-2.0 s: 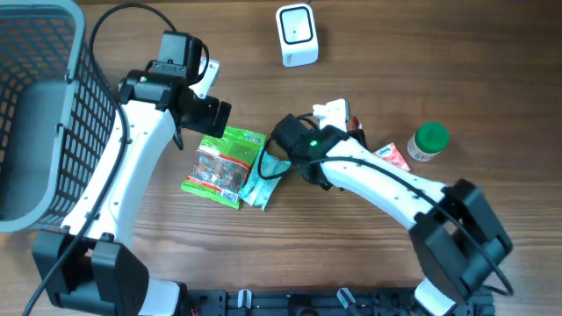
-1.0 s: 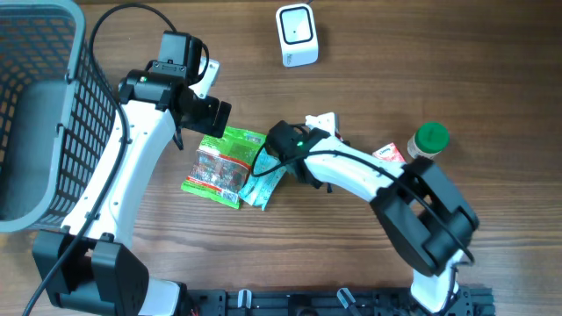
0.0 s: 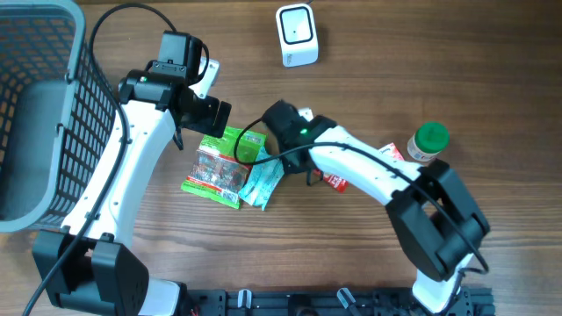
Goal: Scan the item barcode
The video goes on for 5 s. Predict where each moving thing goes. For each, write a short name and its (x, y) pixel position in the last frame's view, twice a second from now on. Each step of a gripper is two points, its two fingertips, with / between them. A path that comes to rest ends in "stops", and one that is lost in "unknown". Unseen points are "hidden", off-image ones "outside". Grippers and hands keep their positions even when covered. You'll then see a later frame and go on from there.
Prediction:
red stick sachet: (319, 169) (319, 169) (319, 169) hidden (337, 165) (336, 166) (334, 165) (332, 170) (331, 171) (321, 171) (317, 170)
robot's right gripper: (300, 159)/(310, 157) (322, 165)/(339, 158) (324, 175)/(325, 175) (357, 161)/(358, 161) (337, 171)/(345, 169) (320, 169)/(329, 167) (333, 166)/(334, 166) (319, 174)/(324, 174) (341, 172)/(347, 172) (329, 186)/(334, 187) (305, 152)/(309, 153)

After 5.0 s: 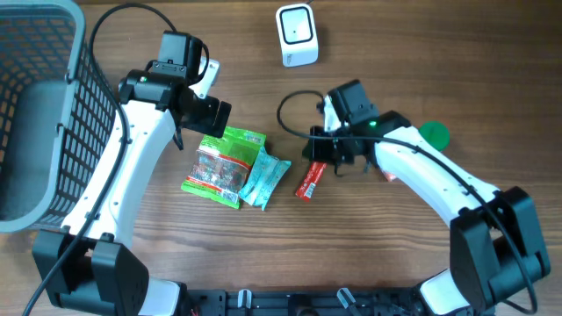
red stick sachet: (317, 170) (317, 170) (340, 201) (340, 204) (343, 201) (347, 199) (338, 185) (326, 169) stops
robot's right gripper: (305, 152)/(309, 153) (320, 139)/(320, 139) (344, 189)/(347, 189) (317, 194)/(317, 194) (311, 186)/(311, 186) (324, 184)/(338, 177) (332, 191)/(344, 184) (317, 162)/(327, 159) (318, 143)/(357, 138) (337, 179)/(348, 178) (327, 186)/(339, 183)

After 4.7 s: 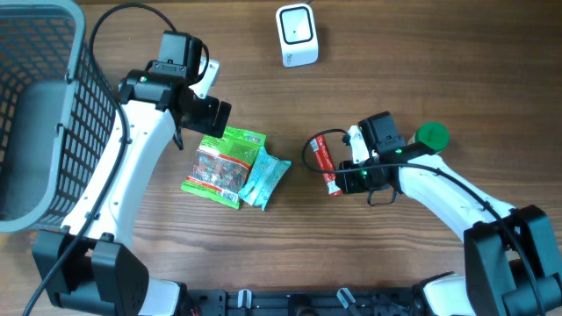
red stick sachet: (326, 165) (327, 165) (329, 164) (330, 164) (324, 156) (315, 133) (311, 89) (307, 45) (305, 23) (307, 31) (309, 39)
robot's right gripper: (337, 183)/(348, 181) (329, 184)/(341, 181) (330, 185)/(341, 183) (333, 185)/(339, 183) (337, 187)/(338, 186) (320, 193)/(320, 192) (330, 186)/(331, 185) (335, 75)/(336, 74) (317, 48)/(318, 47) (322, 51)/(322, 50) (322, 56)/(322, 55)

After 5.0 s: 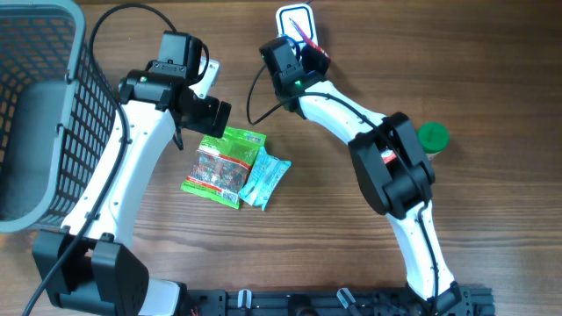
red stick sachet: (309, 39) (333, 90) (357, 140) hidden (388, 137) stops
teal packet: (264, 178) (264, 178) (264, 178) (264, 178) (264, 178) (277, 172) (293, 164) (307, 158) (314, 157) (321, 156) (322, 153)
small pink box: (391, 162) (391, 162) (392, 163) (401, 164) (407, 163) stops
robot's right gripper: (322, 56)/(322, 55) (359, 94)/(361, 94) (358, 160)/(359, 160) (384, 156)/(385, 156) (358, 136)/(380, 133) (289, 162)/(309, 165) (271, 183)/(272, 184) (324, 160)/(325, 160) (328, 162)/(335, 162) (326, 154)/(326, 154) (319, 166)/(319, 167)

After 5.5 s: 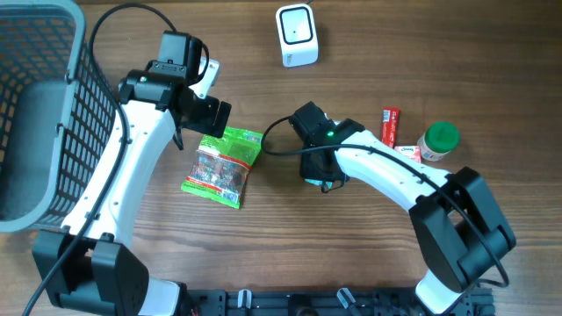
robot's right gripper: (319, 171)/(322, 171) (309, 171)/(327, 172) (304, 164)/(326, 163) (313, 169)/(314, 169) (299, 181)/(305, 181) (304, 175)/(306, 174) (341, 190)/(341, 190) (313, 164)/(314, 164) (312, 174)/(314, 174) (306, 178)/(319, 175) (299, 169)/(320, 163)

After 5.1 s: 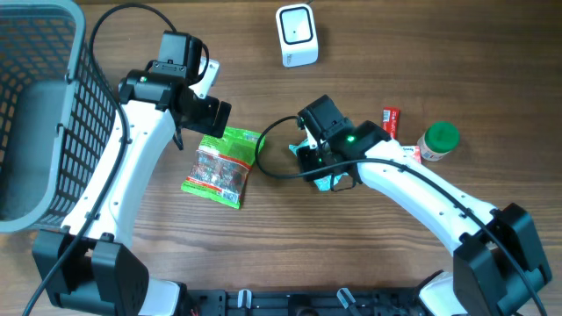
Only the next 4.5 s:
robot's right gripper: (307, 166)/(315, 164) (327, 176)/(329, 175) (321, 173)/(327, 171) (322, 176)/(330, 173) (315, 179)/(332, 172) (317, 182)/(338, 173) (331, 180)/(337, 177) (332, 188)/(336, 187) (336, 193)/(336, 193) (333, 175)/(334, 175)

